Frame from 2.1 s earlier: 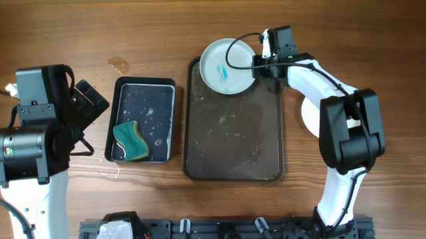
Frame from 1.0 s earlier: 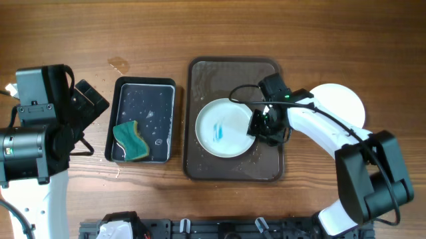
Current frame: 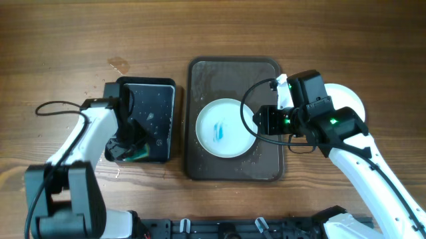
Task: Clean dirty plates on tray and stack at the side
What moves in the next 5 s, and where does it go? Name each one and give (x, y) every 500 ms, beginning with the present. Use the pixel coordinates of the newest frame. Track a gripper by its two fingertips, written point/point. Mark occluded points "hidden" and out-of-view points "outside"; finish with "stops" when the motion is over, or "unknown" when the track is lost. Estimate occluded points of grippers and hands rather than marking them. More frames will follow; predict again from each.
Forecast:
green and yellow sponge: (134, 147) (147, 137) (148, 134) (146, 132) (149, 135) (154, 116) (170, 111) (192, 116) (215, 121) (223, 127) (221, 130)
robot's left gripper: (132, 153)/(139, 147) (142, 135)/(147, 132) (137, 121)/(146, 115) (127, 119)/(149, 110) (146, 129)/(146, 129) (138, 106)/(139, 106) (195, 101)/(195, 100) (227, 129)/(227, 129) (211, 120)/(211, 120) (251, 126)/(251, 126) (213, 129)/(213, 129)
robot's right gripper: (254, 118)/(268, 118) (254, 117)/(268, 117) (255, 119)/(268, 118) (255, 120)/(268, 119) (255, 121)/(269, 120) (253, 123)/(260, 123) (254, 128)/(254, 128) (254, 128)/(254, 128) (255, 128)/(255, 128) (258, 127)/(258, 127) (253, 128)/(253, 128)

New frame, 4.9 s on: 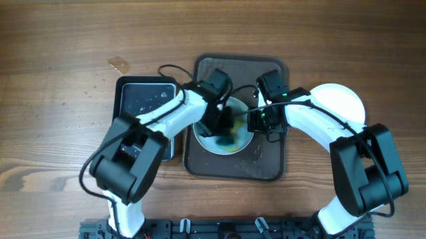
white plate with blue stain: (224, 125) (224, 125) (226, 129) (211, 120) (180, 102) (149, 84) (152, 80) (151, 79) (151, 77) (182, 75) (260, 75)
green and yellow sponge: (227, 132) (197, 123) (163, 135) (147, 139) (146, 136) stops
robot's left gripper: (224, 133)/(224, 133) (197, 119)/(197, 119) (144, 131)/(146, 130) (109, 119)/(136, 101) (75, 122)/(100, 93) stops
robot's right gripper: (253, 128)/(253, 128) (253, 128)/(253, 128) (252, 125)/(252, 125) (245, 104)/(245, 104) (181, 82)/(182, 82) (176, 81)/(176, 81) (176, 77)/(176, 77) (173, 75)/(173, 75) (173, 75)/(173, 75) (167, 67)/(167, 67) (203, 57)/(204, 57)

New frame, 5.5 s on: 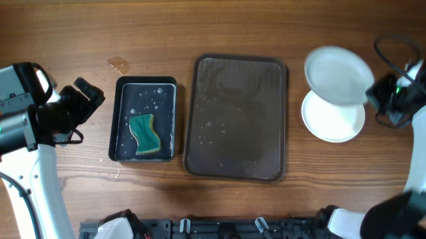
white plate with blue stain: (339, 76) (337, 85) (334, 95) (332, 105) (332, 109) (332, 118) stops
robot's left gripper: (76, 122)/(101, 93) (76, 122)/(101, 93) (76, 122)/(101, 93) (76, 122)/(101, 93) (76, 122)/(101, 93) (76, 122)/(101, 93) (76, 122)/(101, 93) (76, 122)/(101, 93) (76, 122)/(101, 93) (76, 122)/(101, 93) (83, 91)/(114, 72)
robot's right gripper: (368, 98)/(368, 98) (354, 113)/(362, 125) (325, 94)/(325, 94) (337, 134)/(337, 134) (326, 118)/(326, 118) (331, 130)/(332, 130) (285, 130)/(314, 124) (289, 128)/(325, 112) (282, 132)/(316, 119) stops

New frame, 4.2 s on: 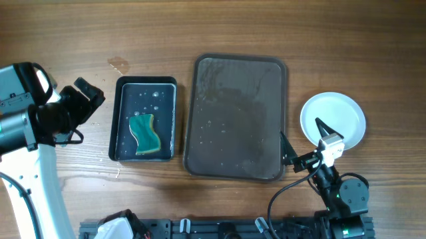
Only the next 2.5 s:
robot's left gripper: (76, 122)/(101, 93) (76, 122)/(101, 93) (112, 90)/(146, 86) (123, 124)/(154, 127) stops

